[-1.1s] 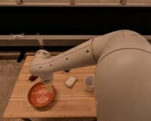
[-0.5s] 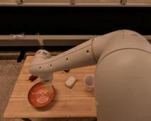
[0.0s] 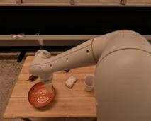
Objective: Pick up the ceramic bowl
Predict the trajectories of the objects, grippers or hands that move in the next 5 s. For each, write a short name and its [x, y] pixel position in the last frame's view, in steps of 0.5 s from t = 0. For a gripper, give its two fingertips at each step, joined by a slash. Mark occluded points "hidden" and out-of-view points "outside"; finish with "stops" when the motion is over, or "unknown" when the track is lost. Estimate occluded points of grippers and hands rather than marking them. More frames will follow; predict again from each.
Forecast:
red ceramic bowl: [42, 95] [42, 95] [42, 95] [42, 95] [42, 95] [42, 95] [42, 95] [44, 92] [45, 88] [42, 85] [41, 83]
robot's right gripper: [50, 91]/[47, 74] [50, 91]/[47, 74] [50, 91]/[47, 74] [50, 94]/[45, 77] [48, 107]/[42, 90] [50, 111]/[43, 95] [49, 109]/[45, 99] [48, 103]/[47, 102] [47, 99]/[46, 98] [45, 96]/[44, 94] [44, 94]/[43, 93]

